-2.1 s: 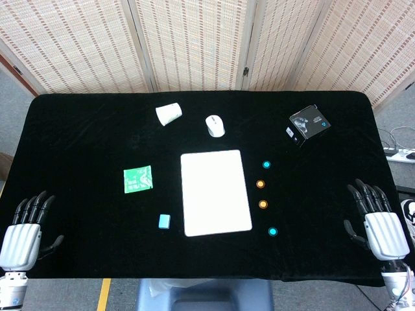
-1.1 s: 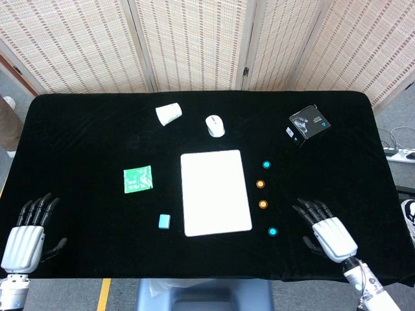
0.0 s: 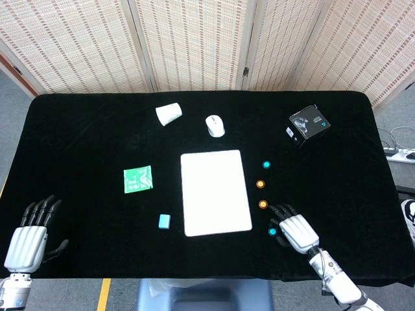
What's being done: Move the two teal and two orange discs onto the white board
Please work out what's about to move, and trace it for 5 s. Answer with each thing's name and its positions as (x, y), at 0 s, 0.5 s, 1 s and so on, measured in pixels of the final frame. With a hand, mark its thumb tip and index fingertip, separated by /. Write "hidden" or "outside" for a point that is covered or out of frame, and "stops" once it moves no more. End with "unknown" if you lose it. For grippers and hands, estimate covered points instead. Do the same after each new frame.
teal disc: (272, 231) (272, 232) (267, 230) (239, 219) (212, 218) stops
right robot hand: (277, 237)/(270, 225) (277, 236)/(271, 226) (272, 234)/(266, 225) (243, 223)/(236, 213) (217, 221)/(207, 208) (227, 210)/(212, 186) (258, 179)/(251, 159) (266, 170)/(264, 157) stops

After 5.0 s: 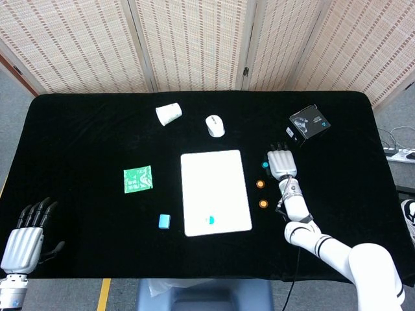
teal disc: (265, 165) (260, 167) (247, 183) (227, 212) (222, 218) stops
orange disc: (263, 204) (263, 204) (263, 204) (263, 204) (263, 204) (263, 204) (263, 204) (263, 204) (263, 204) (263, 204) (255, 202)
left robot hand: (64, 242)/(57, 202) (64, 242)/(57, 202) (65, 241)/(58, 200) (64, 241)/(58, 201) (63, 242)/(56, 202) (63, 242)/(56, 202) (67, 241)/(61, 201) (70, 241)/(65, 201) stops
right robot hand: (267, 170)/(266, 159) (263, 172)/(261, 162) (250, 188)/(245, 177) (232, 216)/(223, 207) (227, 222)/(218, 213) (228, 219)/(216, 204) (260, 207)/(250, 191) (270, 208)/(262, 195) (268, 209)/(262, 197) (267, 209)/(261, 198) (259, 207)/(253, 196)

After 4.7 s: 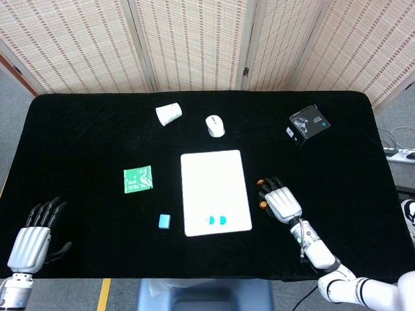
orange disc: (263, 204) (250, 200) (215, 198) (207, 190) stops
orange disc: (261, 183) (254, 178) (254, 178) (254, 178) (254, 178) (254, 179) (254, 179) (253, 178) (240, 181) (219, 186) (216, 187)
right robot hand: (267, 209)/(261, 198) (254, 205)/(248, 194) (219, 203)/(211, 193) (211, 195)/(204, 185) (231, 182)/(219, 161) (248, 183)/(240, 168) (258, 184)/(253, 172) (256, 183)/(251, 172) (244, 185)/(238, 174) (223, 190)/(217, 181) (220, 192)/(213, 181)

